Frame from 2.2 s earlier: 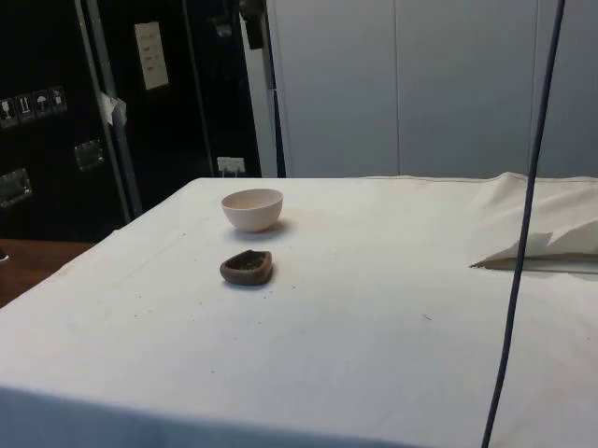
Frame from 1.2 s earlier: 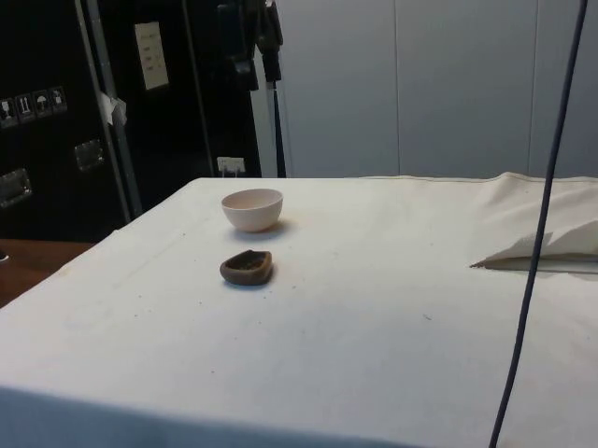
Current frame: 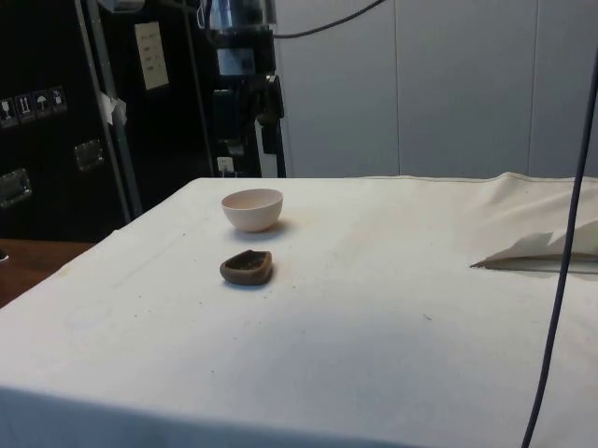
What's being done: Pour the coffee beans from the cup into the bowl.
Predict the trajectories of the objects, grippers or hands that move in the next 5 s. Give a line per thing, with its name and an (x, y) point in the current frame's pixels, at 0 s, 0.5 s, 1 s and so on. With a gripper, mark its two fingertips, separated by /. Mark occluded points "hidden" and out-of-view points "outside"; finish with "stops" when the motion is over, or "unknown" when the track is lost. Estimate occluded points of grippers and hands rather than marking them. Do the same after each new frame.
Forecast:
coffee beans: (248, 262) (248, 262) (248, 262) (248, 262) (248, 262) (248, 262) (248, 262) (248, 262) (248, 262) (248, 262) (264, 260)
black two-finger gripper: (241, 170)/(271, 152) (231, 200)/(258, 180) (221, 229)/(246, 205) (218, 247)/(242, 223) (215, 266)/(239, 240) (213, 281)/(239, 253) (214, 289)/(240, 260) (219, 289)/(245, 260) (221, 290)/(247, 261) (229, 288)/(242, 268) (235, 284)/(238, 275)

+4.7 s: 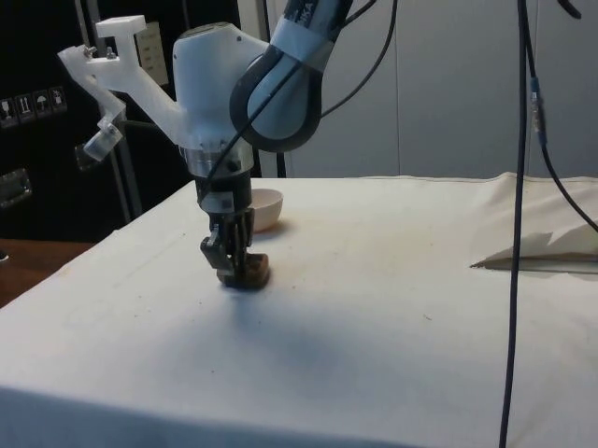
small brown wooden cup: (244, 271) (242, 267) (237, 262) (224, 239) (211, 216) (202, 193) (201, 174) (201, 159) (202, 148) (204, 138) (213, 133)
coffee beans: (246, 265) (277, 257) stops
black two-finger gripper: (235, 285)/(238, 275) (235, 284)/(238, 275) (230, 279)/(234, 271) (216, 255)/(220, 247) (202, 231)/(206, 223) (192, 207)/(196, 200) (190, 185)/(195, 179) (190, 168)/(195, 162) (190, 153)/(195, 148) (192, 139)/(197, 136) (201, 133)/(206, 129)

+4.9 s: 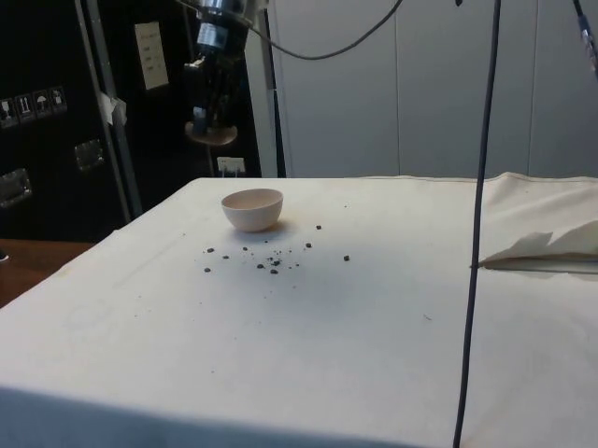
small brown wooden cup: (211, 133) (220, 131) (225, 131) (229, 131) (231, 129) (231, 125) (231, 122) stops
black two-finger gripper: (199, 133)/(204, 130) (208, 130)/(213, 127) (213, 126)/(218, 124) (218, 123)/(222, 121) (221, 118)/(225, 116) (220, 113)/(225, 112) (220, 108)/(224, 109) (219, 104)/(224, 106) (217, 103)/(222, 106) (216, 102)/(220, 106) (218, 97)/(222, 101)

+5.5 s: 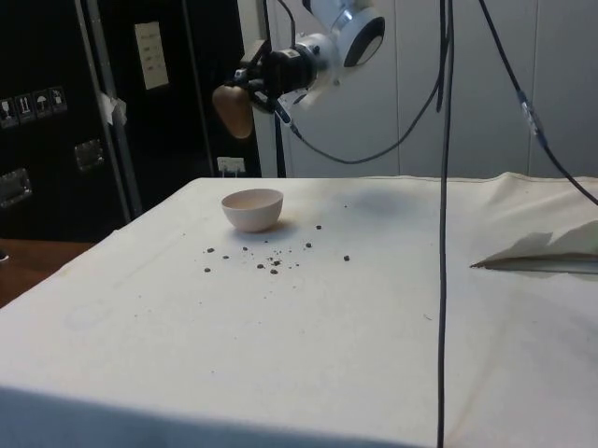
small brown wooden cup: (234, 111) (233, 105) (232, 98) (232, 96) (231, 85) (227, 72) (223, 65) (222, 64) (225, 72) (218, 83) (210, 97)
black two-finger gripper: (222, 90)/(227, 94) (223, 83)/(227, 88) (223, 76)/(227, 80) (224, 73)/(228, 77) (224, 61)/(228, 66) (220, 48)/(224, 53) (216, 40)/(220, 45) (216, 39)/(219, 45) (218, 47)/(222, 52) (211, 59)/(214, 63) (204, 73)/(207, 77)

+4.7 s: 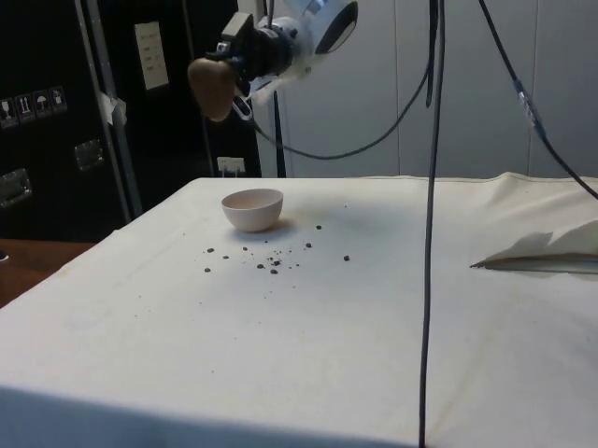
small brown wooden cup: (212, 88) (209, 103) (219, 114) (229, 123) (232, 132) (236, 144) (247, 157) (257, 169) (268, 181) (276, 192) (283, 205)
black two-finger gripper: (205, 63)/(208, 68) (203, 79)/(206, 83) (214, 92)/(218, 95) (225, 104)/(228, 107) (230, 116)/(232, 119) (235, 131)/(238, 133) (249, 146)/(251, 147) (260, 160)/(261, 159) (272, 173)/(273, 172) (281, 186)/(281, 183) (288, 200)/(289, 197)

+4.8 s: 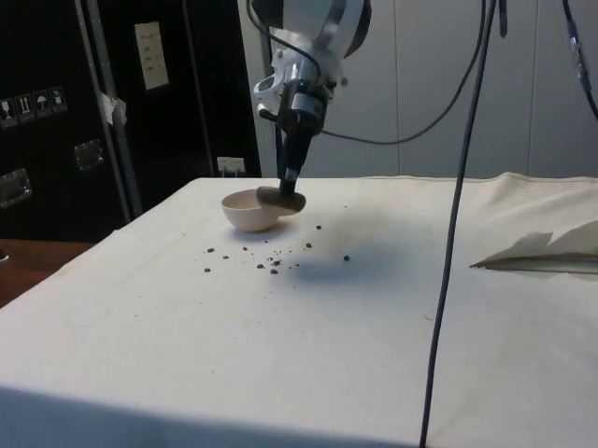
small brown wooden cup: (280, 200) (288, 212) (291, 220) (295, 228) (296, 232) (297, 231) (300, 228) (302, 226) (303, 225) (306, 226) (304, 237)
black two-finger gripper: (285, 195)/(286, 191) (292, 208)/(293, 204) (296, 217)/(297, 213) (300, 227)/(300, 222) (302, 233)/(301, 228) (304, 234)/(303, 230) (309, 234)/(307, 229) (310, 233)/(307, 229) (312, 234)/(309, 230) (316, 237)/(312, 234) (322, 243)/(306, 231)

